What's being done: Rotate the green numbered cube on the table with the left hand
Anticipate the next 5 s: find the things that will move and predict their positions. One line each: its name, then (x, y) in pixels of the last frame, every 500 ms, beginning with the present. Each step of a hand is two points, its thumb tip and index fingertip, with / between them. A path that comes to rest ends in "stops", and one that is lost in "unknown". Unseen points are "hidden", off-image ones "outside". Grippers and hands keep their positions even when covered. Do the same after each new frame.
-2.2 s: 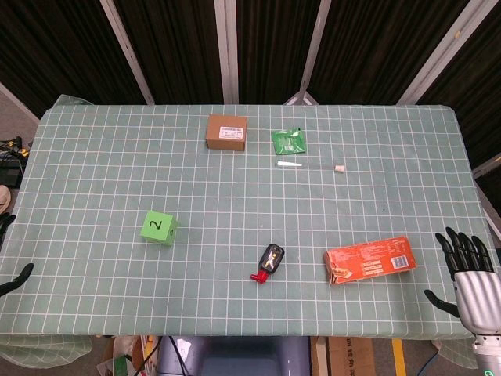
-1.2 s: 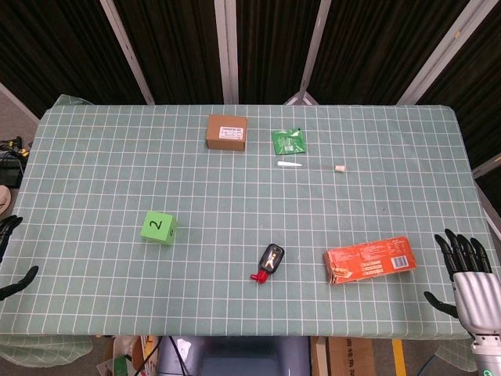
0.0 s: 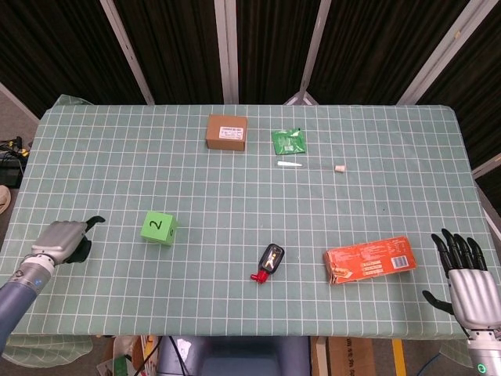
green numbered cube: (160, 228) (161, 228) (165, 228) (180, 228) (193, 225) (200, 223) (201, 220) (198, 214) (194, 207) (188, 203) (184, 204)
left robot hand: (88, 242)/(104, 220) (113, 246)/(126, 225) (135, 250)/(147, 230) (155, 255)/(169, 237) (174, 256)/(190, 238) (193, 253)/(206, 234) (202, 247)/(215, 229) (203, 236)/(214, 217) (203, 224)/(211, 204) (192, 219)/(198, 197) (185, 212)/(189, 189)
right robot hand: (423, 292)/(433, 235) (426, 291)/(438, 234) (429, 289)/(443, 232) (432, 288)/(447, 231) (434, 287)/(450, 230) (434, 287)/(450, 230) (436, 286)/(451, 230) (434, 286)/(449, 230) (432, 286)/(446, 230) stops

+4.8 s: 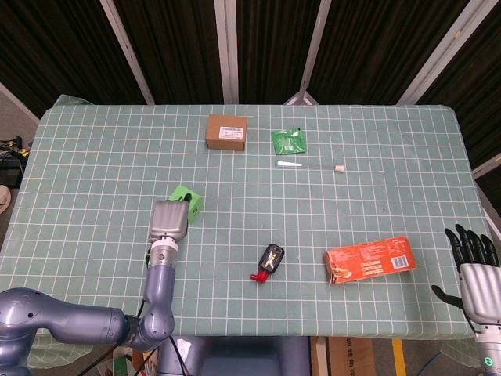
green numbered cube: (186, 204) (182, 204) (182, 204) (182, 204) (182, 204) (190, 208) (194, 210) stops
left robot hand: (186, 220)/(190, 197) (183, 201)/(188, 178) (139, 217)/(149, 194) (128, 219)/(139, 198) (153, 218)/(163, 198) (165, 225)/(173, 205) (171, 230)/(179, 211) (172, 235)/(180, 214) (163, 239)/(170, 218) (114, 250)/(111, 220) (65, 261)/(53, 223)
right robot hand: (433, 286)/(446, 230) (431, 287)/(444, 230) (428, 290)/(440, 233) (427, 290)/(438, 233) (427, 291)/(437, 234) (430, 290)/(442, 233) (433, 290)/(448, 233) (436, 291)/(451, 233) (437, 290)/(452, 233) (433, 290)/(447, 233) (430, 289)/(442, 232)

